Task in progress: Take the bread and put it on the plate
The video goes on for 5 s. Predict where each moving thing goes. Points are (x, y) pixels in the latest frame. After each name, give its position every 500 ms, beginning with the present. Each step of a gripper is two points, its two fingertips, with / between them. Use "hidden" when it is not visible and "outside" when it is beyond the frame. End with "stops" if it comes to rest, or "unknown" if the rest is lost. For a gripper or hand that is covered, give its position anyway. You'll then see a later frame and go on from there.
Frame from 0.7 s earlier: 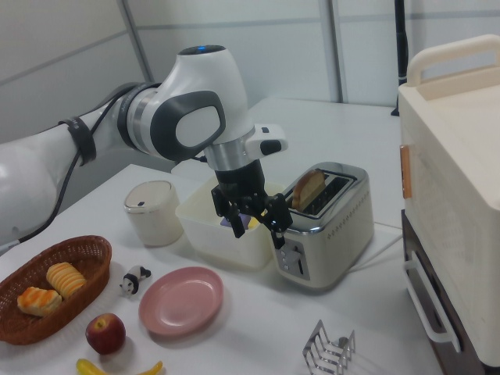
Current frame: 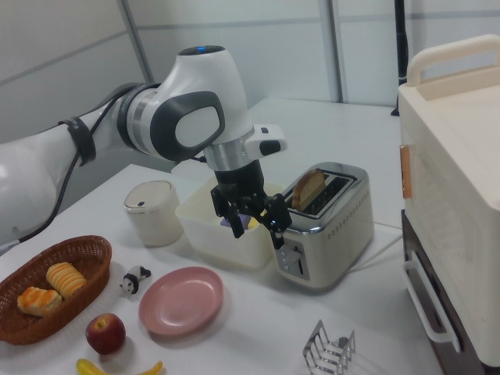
slice of bread: (310, 205) (310, 205) (310, 205) (310, 205) (310, 205) (309, 205) (308, 205) (306, 204) (302, 183) (299, 159) (284, 157)
gripper: (279, 246)/(243, 236) (279, 246)/(242, 237) (283, 237)/(250, 225) (296, 214)/(264, 199) (304, 202)/(276, 184) (299, 194)/(271, 177) (307, 194)/(280, 177) (301, 191)/(292, 185) (299, 178)/(295, 175) (293, 147)/(289, 145) (283, 140)/(279, 138)

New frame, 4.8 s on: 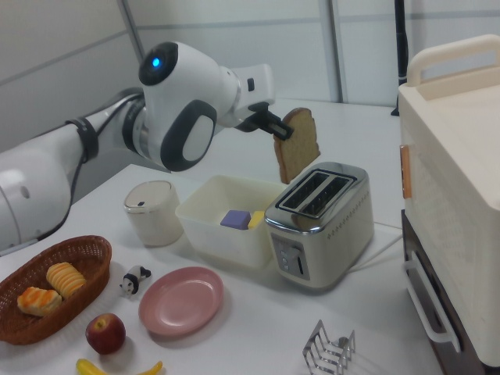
slice of bread: (297, 145) (267, 173) (238, 201) (213, 222) (191, 238) (170, 253) (177, 260) (183, 267) (185, 275) (172, 283) (174, 285)
gripper: (289, 134)/(286, 131) (259, 161)/(255, 159) (226, 190)/(222, 188) (217, 193)/(213, 191) (176, 205)/(171, 204) (170, 232)/(166, 231) (195, 244)/(191, 244) (193, 250)/(189, 250) (196, 251)/(171, 249) (192, 241)/(157, 239) (200, 226)/(165, 223)

